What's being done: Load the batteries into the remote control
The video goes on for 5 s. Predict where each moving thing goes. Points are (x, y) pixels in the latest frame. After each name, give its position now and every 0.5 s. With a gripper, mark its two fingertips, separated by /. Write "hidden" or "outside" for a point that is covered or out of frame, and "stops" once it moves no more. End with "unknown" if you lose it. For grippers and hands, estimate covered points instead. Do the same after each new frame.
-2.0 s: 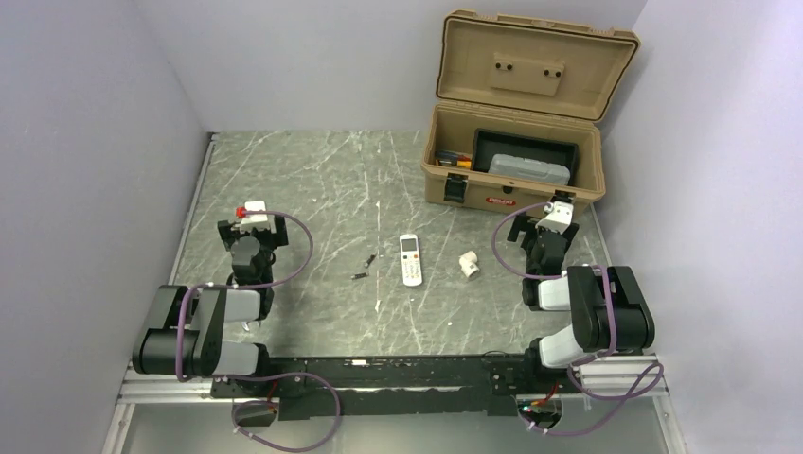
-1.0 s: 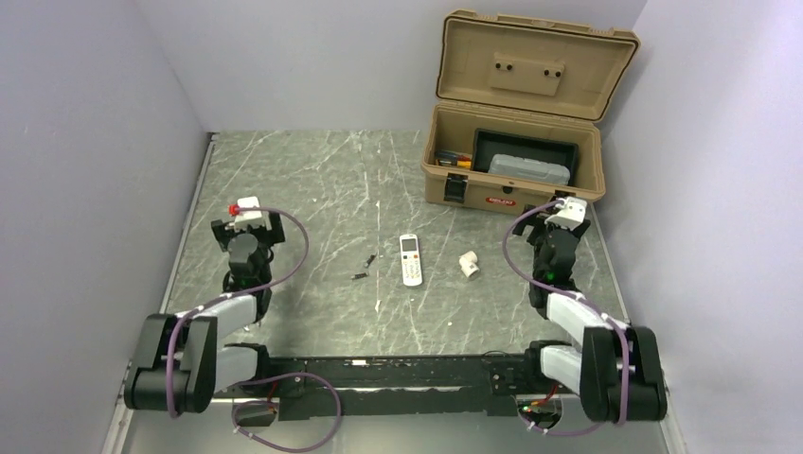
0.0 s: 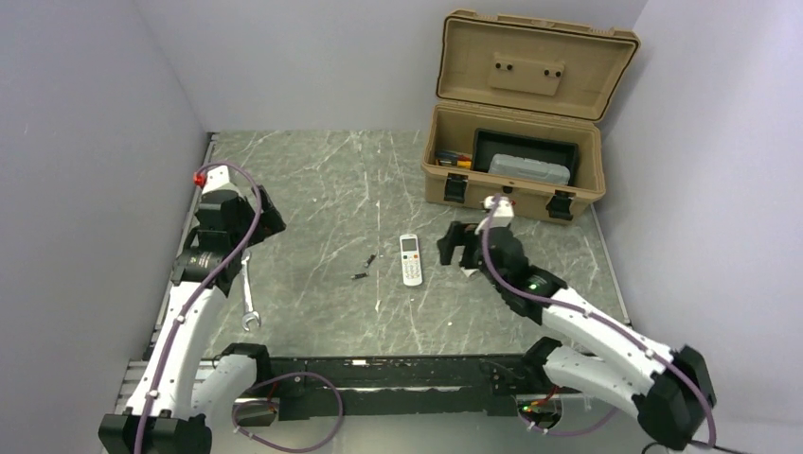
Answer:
white remote control: (410, 260) (410, 260) (410, 260) (410, 260) (409, 261) (406, 261) (391, 253) (385, 258) (384, 246) (382, 237) (383, 236)
robot's left gripper: (241, 230)/(277, 214) (253, 244)/(291, 239) (257, 245)/(294, 241) (259, 245)/(296, 241) (261, 245)/(298, 242) (288, 241)/(321, 237) (340, 248)/(366, 244) (363, 239)/(385, 237) (353, 227)/(376, 234) (364, 220)/(382, 231) (373, 213)/(386, 223)
robot's right gripper: (439, 241)/(473, 241) (401, 268)/(434, 263) (395, 269)/(425, 266) (399, 274)/(422, 270) (404, 275)/(421, 272) (404, 279)/(421, 273) (392, 275)/(409, 265) (384, 283)/(400, 273) (395, 259)/(407, 252) (398, 256)/(399, 253) (397, 252)/(391, 251)

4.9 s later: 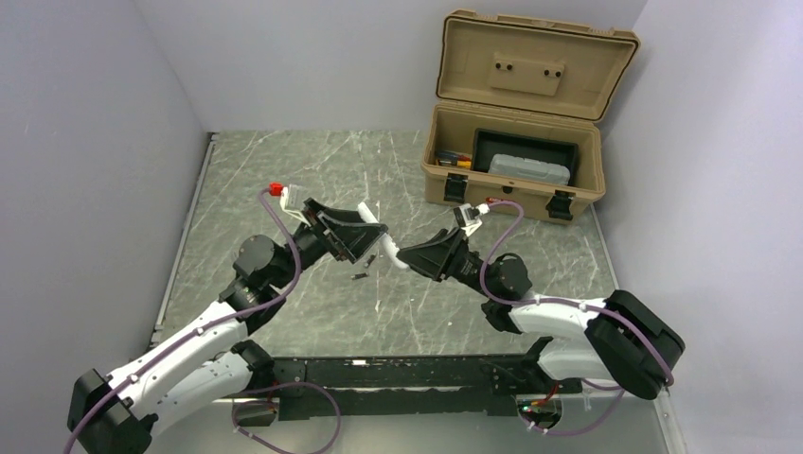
robot's left gripper: (371, 213)/(386, 224) (376, 213)/(383, 220) (376, 219)/(384, 224) (374, 223)/(384, 227) (378, 220)/(389, 223) (379, 230)/(391, 231) (378, 230)/(390, 231) (369, 228)/(391, 232) (365, 221)/(381, 233) (373, 219)/(381, 231) (381, 220)/(385, 228)
robot's right gripper: (396, 252)/(391, 251) (398, 252)/(392, 251) (396, 250)/(399, 245) (389, 247)/(405, 239) (393, 253)/(413, 238) (378, 264)/(397, 244) (390, 260)/(400, 252) (399, 256)/(403, 253) (397, 250)/(399, 247) (388, 263)/(388, 261) (387, 259)/(385, 257)

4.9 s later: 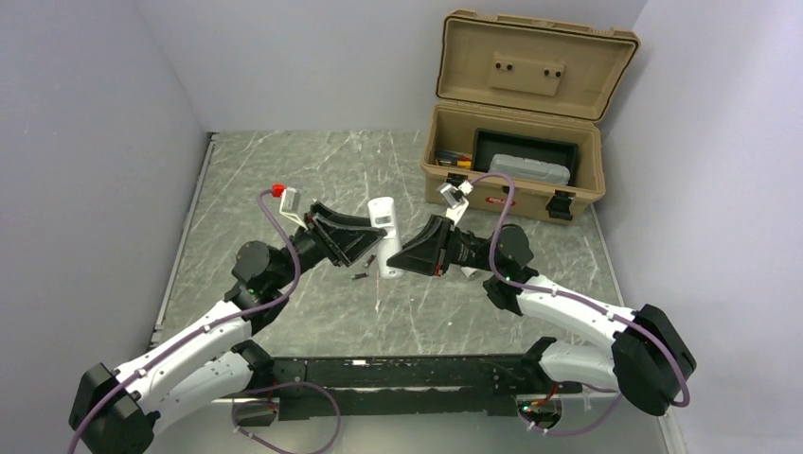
white remote control: (385, 237) (384, 238) (381, 241) (377, 244) (374, 246) (374, 246) (372, 256) (366, 264) (363, 265) (356, 264) (345, 260)
white battery cover: (389, 260) (388, 260) (385, 263) (381, 266) (379, 267) (379, 267) (375, 277) (368, 285) (366, 286) hidden hidden
robot's left gripper: (381, 220)/(385, 228) (380, 218)/(383, 226) (380, 220)/(382, 224) (379, 221)/(382, 228) (379, 221)/(382, 226) (380, 223)/(382, 226) (376, 233)/(379, 234) (371, 243)/(374, 243) (367, 243)/(368, 242) (352, 239)/(354, 236) (340, 238)/(345, 235)
robot's right gripper: (386, 259)/(385, 257) (385, 260)/(384, 258) (382, 265)/(380, 263) (377, 267)/(376, 266) (376, 268)/(375, 266) (376, 268)/(375, 265) (388, 243)/(403, 230) (415, 247)/(419, 242) (393, 270)/(396, 266) (371, 270)/(395, 244) (329, 276)/(356, 253)

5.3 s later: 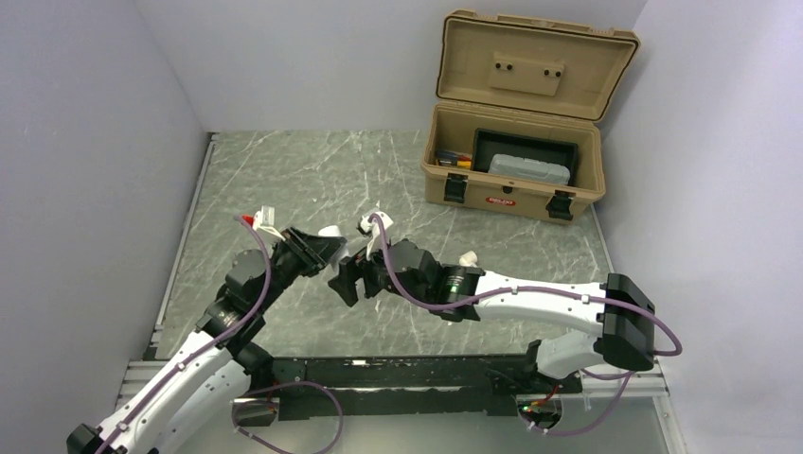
white remote control: (338, 257) (339, 259) (345, 262) (355, 268) (369, 278) (378, 284) (379, 283) (379, 285) (377, 283) (371, 277) (356, 264)
white battery cover: hidden hidden hidden (366, 284) (376, 296) (383, 303) (384, 303) (384, 306) hidden hidden (385, 384)
robot's left gripper: (339, 240)/(343, 237) (338, 243)/(342, 241) (342, 247)/(346, 245) (348, 252)/(353, 250) (369, 266)/(373, 265) (381, 265)/(383, 265) (382, 266)/(383, 265) (382, 267)/(383, 267) (380, 266)/(382, 266) (378, 265)/(380, 265) (365, 254)/(368, 253)
robot's right gripper: (329, 282)/(355, 261) (337, 284)/(352, 271) (349, 285)/(362, 269) (357, 295)/(376, 267) (394, 306)/(405, 265) (393, 318)/(394, 290) (388, 323)/(387, 298) (390, 318)/(388, 295) (394, 306)/(395, 284) (397, 293)/(401, 277) (400, 288)/(405, 276)

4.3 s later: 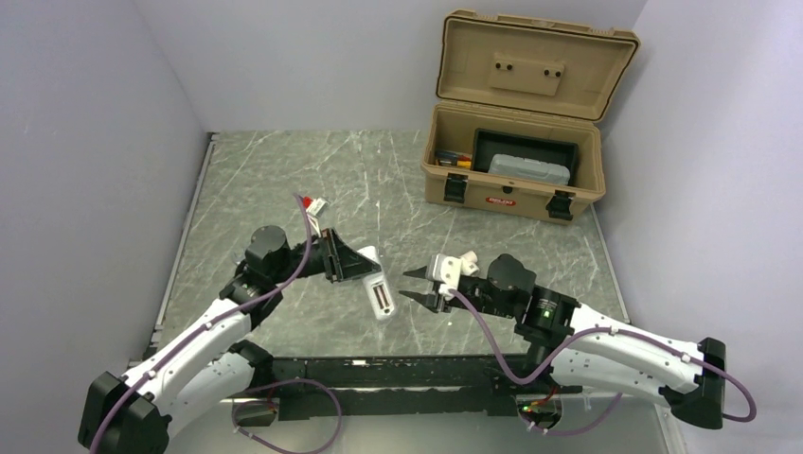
white remote control: (376, 282) (362, 269) (348, 257) (346, 262) (346, 267) (346, 268) (346, 269) (345, 269) (339, 269) (323, 263) (309, 257)
white battery cover: hidden hidden (385, 384) (385, 384) (385, 384) (384, 384) (380, 385) (378, 386) hidden hidden (416, 288)
robot's left gripper: (378, 265)/(380, 265) (374, 262)/(378, 262) (343, 242)/(347, 240) (341, 248)/(345, 246) (341, 253)/(345, 251) (342, 253)/(345, 251) (342, 254)/(345, 252) (341, 255)/(344, 253) (334, 255)/(338, 252) (315, 248)/(319, 246) (301, 245)/(305, 242)
robot's right gripper: (399, 291)/(403, 275) (399, 287)/(404, 272) (394, 334)/(401, 320) (386, 378)/(397, 368) (381, 386)/(395, 377) (374, 387)/(384, 380) (378, 386)/(381, 384) (386, 369)/(386, 369) (413, 300)/(414, 299) (417, 285)/(417, 285) (416, 293)/(417, 289)

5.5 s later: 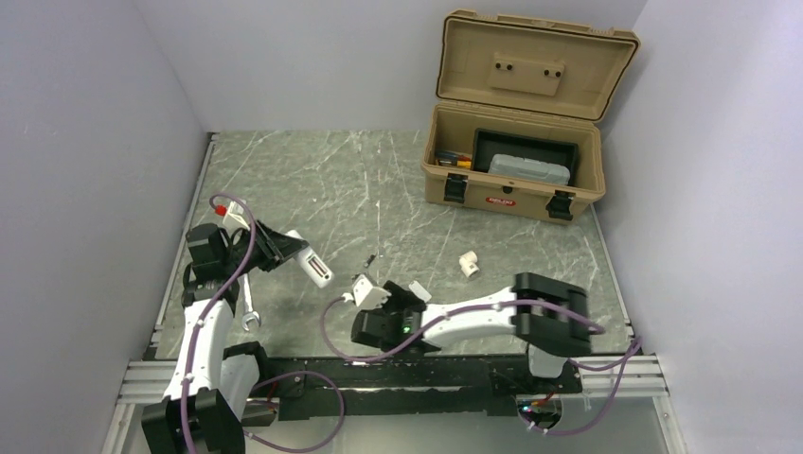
white battery cover: (419, 291) hidden hidden hidden hidden hidden hidden (403, 277) stops
robot's right gripper: (398, 306)/(410, 292) (417, 316)/(417, 315) (421, 310)/(422, 309) (423, 297)/(424, 297) (429, 283)/(430, 283) (430, 271)/(430, 271) (406, 265)/(407, 265) (402, 266)/(413, 262) (374, 244)/(385, 240) (371, 255)/(383, 256) (368, 259)/(380, 261)

